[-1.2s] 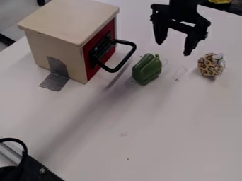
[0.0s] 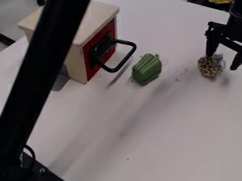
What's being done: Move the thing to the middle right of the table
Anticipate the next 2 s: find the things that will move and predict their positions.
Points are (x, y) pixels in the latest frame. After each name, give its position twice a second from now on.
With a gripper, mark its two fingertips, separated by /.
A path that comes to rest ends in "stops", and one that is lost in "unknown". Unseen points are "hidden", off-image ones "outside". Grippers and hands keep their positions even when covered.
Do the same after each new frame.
leopard-print plush toy: (211, 65) (211, 65) (215, 65) (207, 70) (191, 80)
black robot gripper: (209, 56)/(233, 70) (208, 60)/(227, 71) (214, 60)/(227, 67) (208, 64)/(219, 69) (192, 73)/(203, 78)

